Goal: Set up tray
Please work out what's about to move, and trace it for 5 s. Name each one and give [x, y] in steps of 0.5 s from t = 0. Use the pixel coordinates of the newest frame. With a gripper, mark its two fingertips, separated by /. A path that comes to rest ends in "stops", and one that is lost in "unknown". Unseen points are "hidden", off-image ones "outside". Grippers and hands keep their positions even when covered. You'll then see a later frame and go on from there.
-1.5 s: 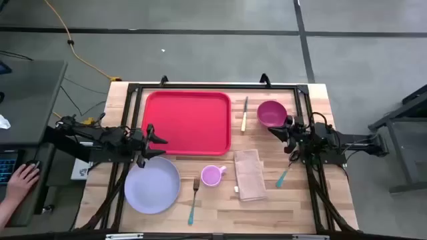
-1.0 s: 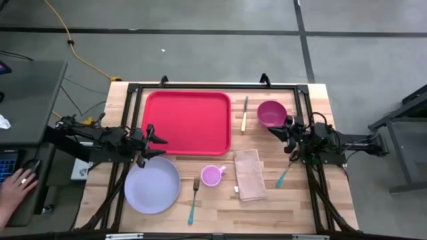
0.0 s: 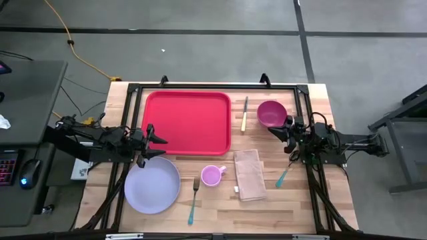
robot's left gripper: [168, 143]/[166, 153] [168, 144]/[166, 153] [168, 144]/[166, 152] [166, 142]/[162, 148] [165, 132]/[162, 135] [164, 125]/[161, 129] [178, 130]/[179, 136] [184, 135]/[187, 141] [185, 142]/[189, 147] [183, 145]/[188, 150] [188, 147]/[194, 153]

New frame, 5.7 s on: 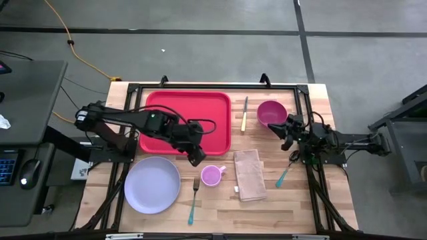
robot's left gripper: [196, 147]/[202, 154] [194, 148]/[199, 156] [196, 149]/[202, 156] [198, 151]/[204, 158] [196, 153]/[202, 161] [196, 152]/[202, 160] [199, 158]/[205, 165] [203, 160]/[209, 168] [203, 162]/[209, 169] stops

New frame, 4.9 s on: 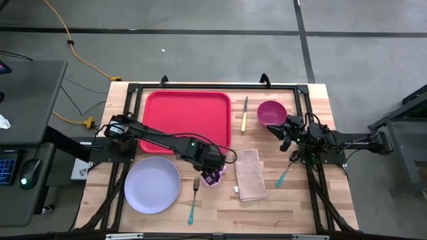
light purple mug: [211, 175] [211, 175] [212, 175] [212, 175] [213, 176] [214, 172] [213, 163] [214, 134] [208, 113] [197, 99] [182, 95]
robot's left gripper: [203, 165]/[209, 172] [202, 165]/[208, 173] [202, 167]/[208, 174] [204, 168]/[207, 171] [205, 170]/[205, 170] [203, 162]/[203, 162] [202, 152]/[202, 152] [205, 125]/[205, 125] [200, 104]/[200, 104] [186, 90]/[186, 90] [167, 91]/[167, 91]

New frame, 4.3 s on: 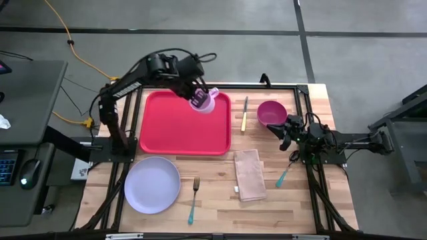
light purple mug: [204, 101] [188, 96] [172, 92] [157, 86] [148, 89] [151, 88] [155, 85] [158, 89] [161, 97] stops
robot's left gripper: [192, 93]/[193, 93] [174, 90]/[174, 90] [160, 89]/[160, 89] [146, 82]/[146, 82] [139, 84]/[139, 84] [143, 85]/[144, 85] [145, 81]/[145, 81] [149, 87]/[149, 87] [154, 96]/[154, 96] stops

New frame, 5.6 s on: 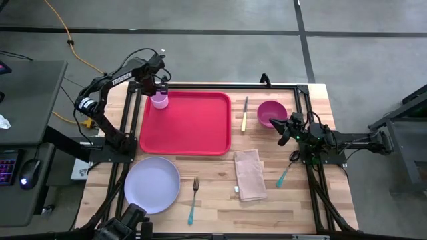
robot's left gripper: [151, 96]/[151, 96] [151, 97]/[151, 97] [151, 97]/[151, 97] [151, 98]/[152, 98] [149, 97]/[153, 98] [147, 98]/[156, 98] [143, 92]/[154, 93] [147, 96]/[157, 95] [155, 108]/[165, 106] [159, 120]/[169, 120] [167, 130]/[177, 132]

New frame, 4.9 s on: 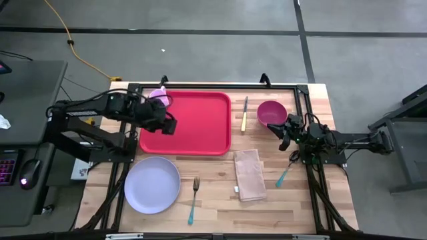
robot's left gripper: [164, 127]/[174, 129] [169, 145]/[178, 150] [147, 156]/[158, 162] [143, 152]/[152, 160] [141, 153]/[150, 161] [144, 150]/[151, 158] [146, 151]/[151, 160] [143, 156]/[148, 165] [142, 158]/[147, 167] stops

